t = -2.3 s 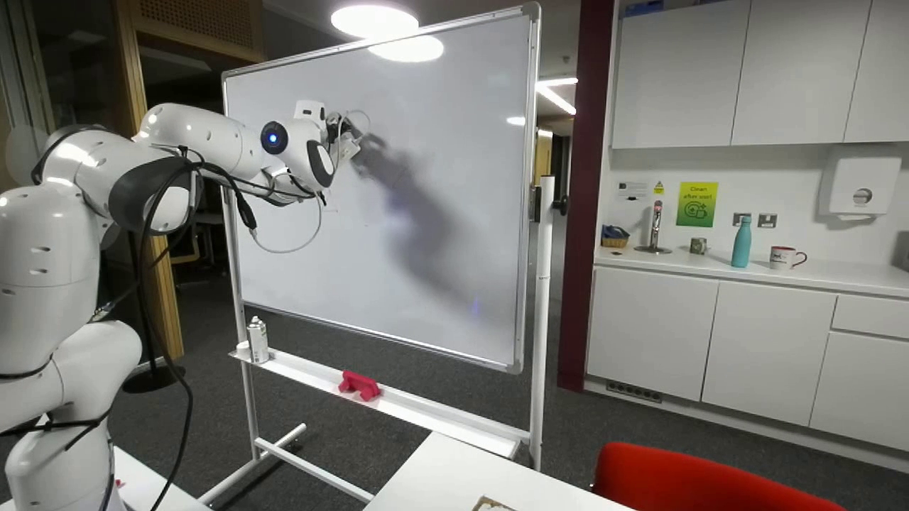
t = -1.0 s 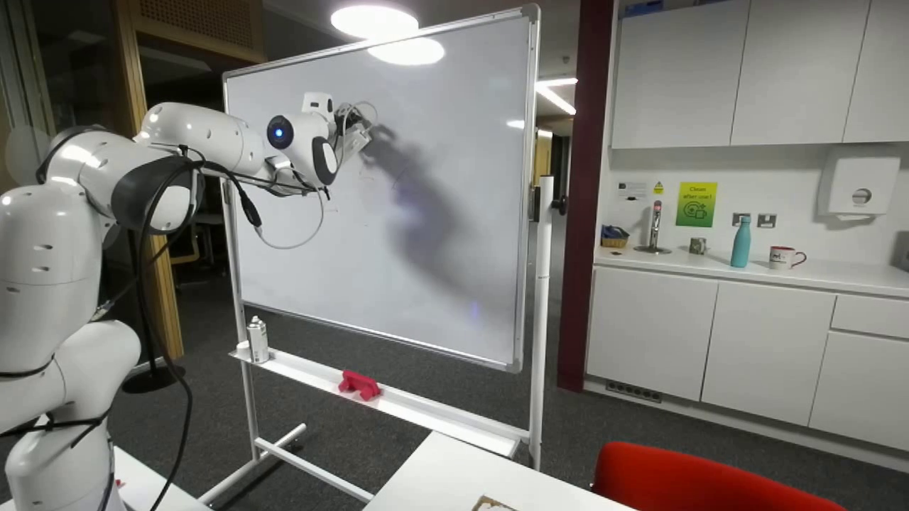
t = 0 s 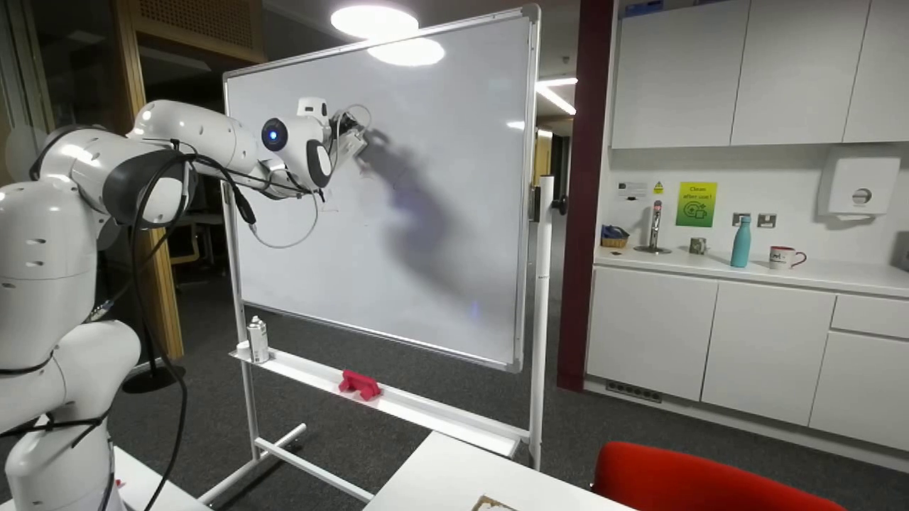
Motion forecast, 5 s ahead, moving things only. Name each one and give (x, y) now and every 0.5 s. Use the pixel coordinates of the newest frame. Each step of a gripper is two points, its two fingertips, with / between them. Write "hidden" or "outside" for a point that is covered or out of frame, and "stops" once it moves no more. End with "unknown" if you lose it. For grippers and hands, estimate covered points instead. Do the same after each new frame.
grey whiteboard eraser: (354, 136) (354, 136) (350, 137) (337, 142) (324, 145) (321, 140) (321, 139) (321, 138) (322, 135) (332, 128) (343, 120)
gripper: (355, 126)/(344, 138) (355, 125)/(344, 138) (354, 126)/(343, 138) (337, 135)/(327, 148) (324, 140)/(315, 154) (322, 134)/(313, 148) (322, 134)/(313, 148) (322, 134)/(313, 148) (323, 127)/(314, 140) (350, 103)/(340, 115) (359, 98)/(349, 111)

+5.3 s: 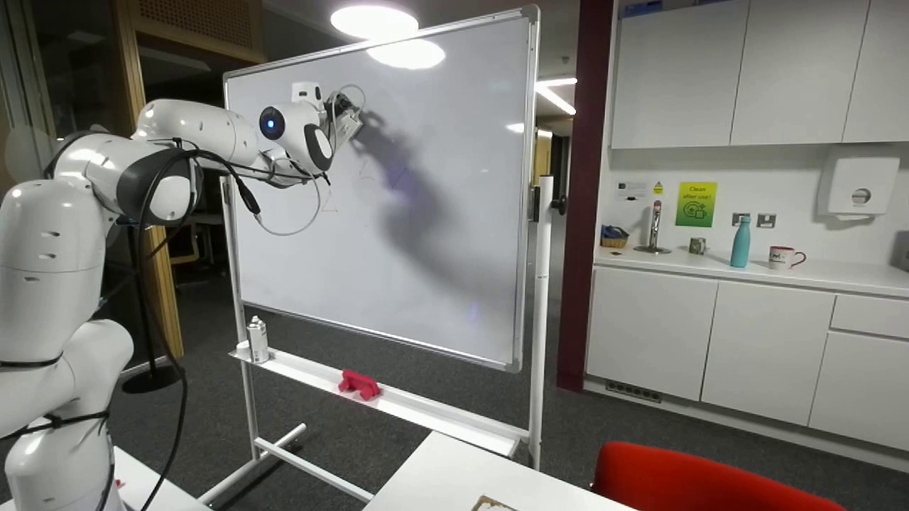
grey whiteboard eraser: (348, 116) (344, 123) (340, 129) (333, 134) (324, 137) (319, 136) (318, 129) (317, 122) (313, 125) (307, 137) (303, 134)
gripper: (350, 107)/(340, 120) (345, 110)/(335, 124) (342, 115)/(332, 129) (333, 129)/(324, 143) (329, 132)/(320, 146) (304, 133)/(296, 147) (299, 110)/(291, 124) (321, 112)/(314, 127) (315, 118)/(309, 133) (307, 131)/(302, 146) (306, 137)/(300, 152)

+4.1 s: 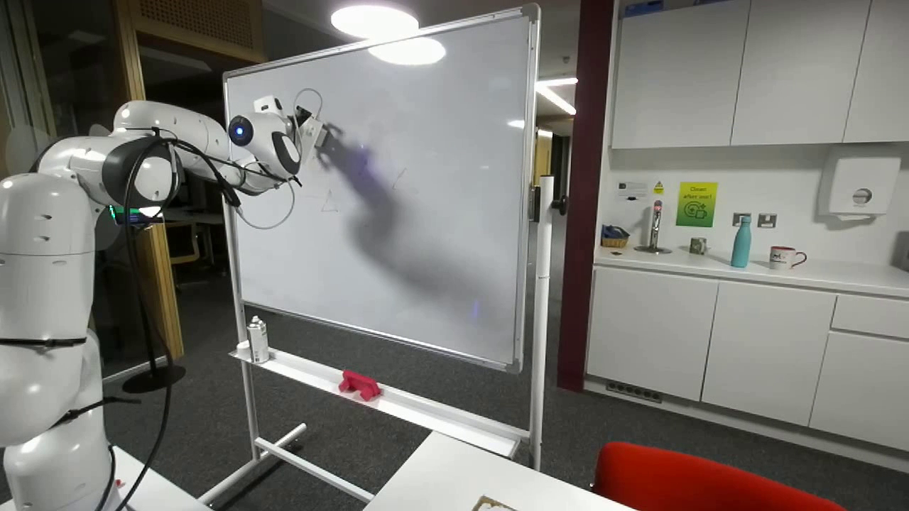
grey whiteboard eraser: (311, 128) (306, 140) (302, 132) (299, 123) (308, 116) (312, 121) (311, 130) (313, 142) (313, 152) (313, 157) (316, 174)
gripper: (313, 121)/(307, 136) (306, 134)/(301, 150) (305, 135)/(299, 150) (299, 115)/(294, 130) (311, 106)/(306, 122) (314, 113)/(310, 129) (312, 122)/(308, 138) (312, 135)/(308, 151) (312, 145)/(307, 161) (314, 148)/(309, 164) (317, 162)/(311, 178)

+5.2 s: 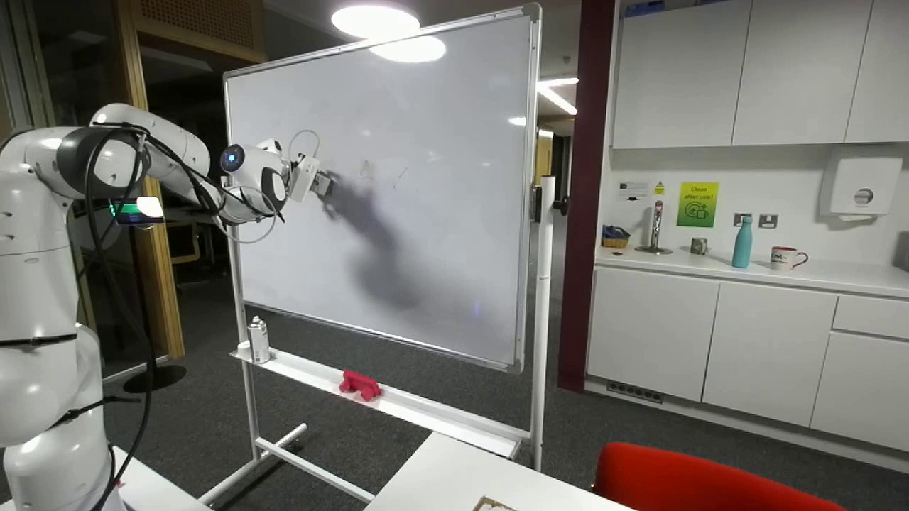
grey whiteboard eraser: (317, 180) (317, 199) (314, 198) (306, 182) (301, 169) (301, 166) (301, 161) (301, 155) (305, 149) (310, 158) (314, 162)
gripper: (317, 173)/(311, 188) (317, 195)/(310, 210) (318, 193)/(310, 208) (309, 174)/(300, 188) (304, 161)/(295, 173) (306, 162)/(296, 174) (306, 162)/(296, 174) (308, 146)/(299, 159) (311, 138)/(302, 147) (320, 157)/(311, 163) (320, 158)/(311, 163)

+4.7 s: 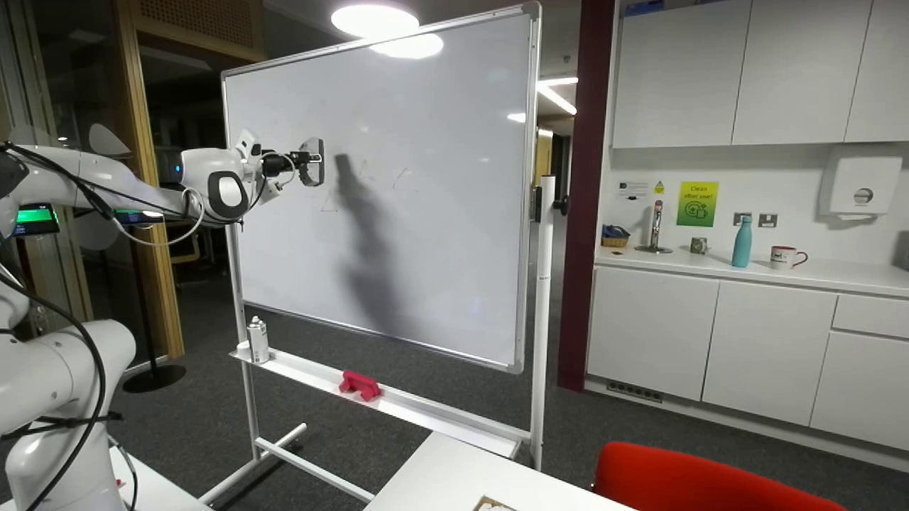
grey whiteboard eraser: (311, 162) (315, 162) (319, 162) (321, 157) (324, 152) (328, 155) (332, 161) (337, 166) (342, 172) (343, 165) (342, 155)
gripper: (319, 158)/(311, 163) (320, 159)/(312, 164) (329, 160)/(320, 165) (327, 152)/(318, 158) (333, 147)/(324, 152) (336, 150)/(327, 154) (339, 156)/(330, 160) (349, 165)/(340, 169) (353, 169)/(344, 173) (347, 160)/(337, 164) (350, 149)/(339, 153)

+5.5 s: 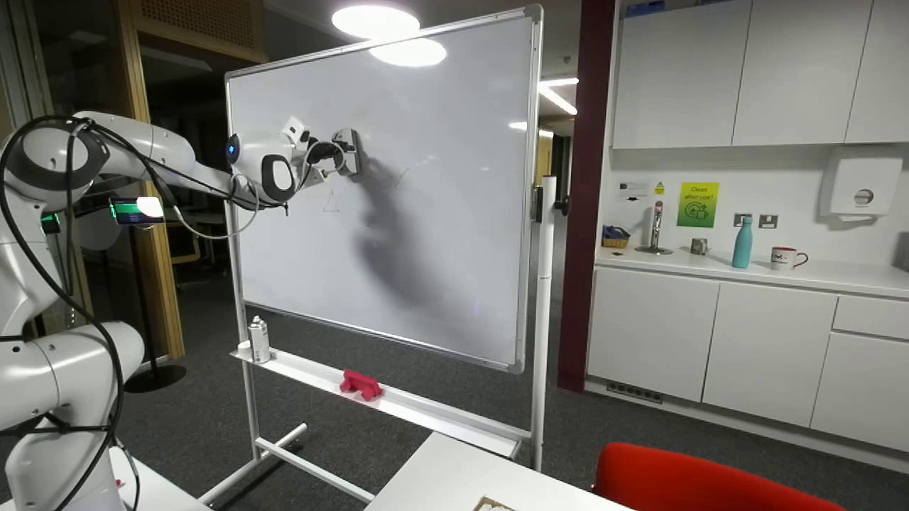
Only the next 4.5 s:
grey whiteboard eraser: (348, 153) (348, 153) (344, 153) (342, 174) (341, 184) (338, 181) (339, 175) (342, 173) stops
gripper: (354, 148)/(343, 153) (354, 148)/(343, 153) (352, 149)/(341, 153) (348, 164)/(338, 166) (348, 182)/(338, 183) (347, 182)/(337, 183) (345, 168)/(335, 175) stops

